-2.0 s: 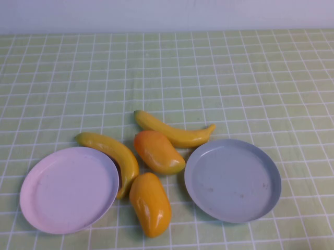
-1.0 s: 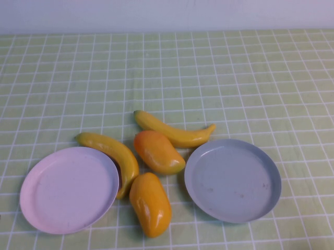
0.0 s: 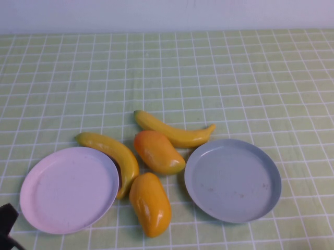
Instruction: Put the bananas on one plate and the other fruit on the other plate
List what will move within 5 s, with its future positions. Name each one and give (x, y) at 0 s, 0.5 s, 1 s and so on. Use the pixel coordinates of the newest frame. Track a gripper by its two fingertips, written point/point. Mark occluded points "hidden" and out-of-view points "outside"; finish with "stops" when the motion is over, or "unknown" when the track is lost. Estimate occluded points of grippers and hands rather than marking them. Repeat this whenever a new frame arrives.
yellow-orange mango: (150, 204) (150, 204) (150, 204) (150, 204) (150, 204) (151, 205) (152, 207) (154, 209) (143, 206) (113, 196) (84, 186)
robot's left gripper: (8, 213)/(8, 213) (34, 180)/(34, 180) (111, 182)/(111, 182) (160, 193)/(163, 194) (148, 176)/(187, 187) (133, 191)/(172, 195) (137, 198)/(174, 201) (139, 198)/(175, 204) (142, 198)/(171, 206) (107, 157)/(137, 166) (43, 176)/(72, 185)

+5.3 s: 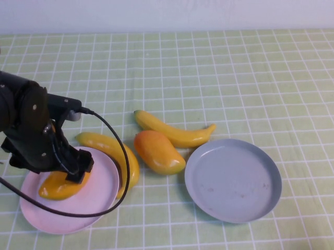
yellow-orange mango: (66, 180) (70, 178) (74, 176) (74, 176) (74, 176) (74, 176) (74, 176) (74, 176) (76, 175) stops
red-tinged mango: (159, 153) (159, 153) (159, 153) (158, 154) (159, 155) (159, 151) (109, 164) (48, 181) (30, 191) (40, 192) (43, 190)
robot's left gripper: (44, 169)/(79, 178) (97, 138)/(133, 139) (151, 143)/(186, 139) (141, 154)/(175, 151) (146, 147)/(177, 145) (150, 142)/(176, 147) (97, 114)/(129, 123) (4, 173)/(41, 172) (21, 177)/(55, 170) (21, 181)/(59, 175) (2, 166)/(34, 160)

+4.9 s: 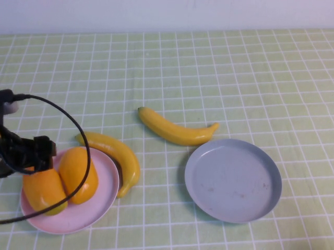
red-tinged mango: (44, 190) (41, 191) (38, 193) stops
robot's left gripper: (9, 172)/(48, 165) outside outside outside outside outside stops
robot's right gripper: outside outside outside outside outside outside outside outside outside outside (221, 139)/(221, 139)

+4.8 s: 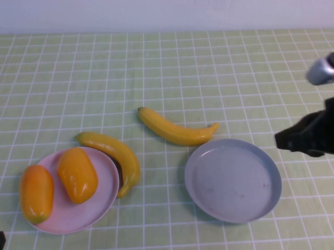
yellow banana: (116, 155) (116, 155) (116, 155) (120, 152) (126, 142) (155, 117) (208, 160) (217, 172) (216, 174) stops
robot's right gripper: (281, 140)/(281, 140) (153, 145)/(164, 137) (115, 145)/(131, 133) (118, 154)/(133, 142) (123, 154)/(134, 145) (169, 122)/(185, 115) (218, 174)/(235, 171) (210, 179)/(229, 176) (213, 170)/(244, 163) (177, 112)/(193, 89) (164, 136)/(174, 115)

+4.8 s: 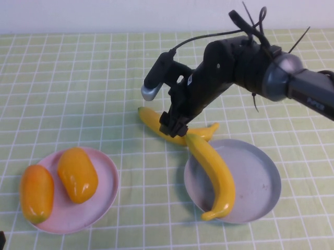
yellow banana: (176, 131) (176, 131) (176, 109) (190, 96) (243, 122) (248, 152) (250, 173) (249, 174) stops
robot's right gripper: (166, 130)/(178, 108) (162, 138)/(171, 119) (166, 134)/(172, 122) (167, 83)/(178, 74) (223, 121)/(240, 119) (230, 157)/(246, 157) (222, 159)/(252, 160) (232, 124)/(251, 124) (292, 148)/(292, 148) (322, 190)/(322, 190) outside

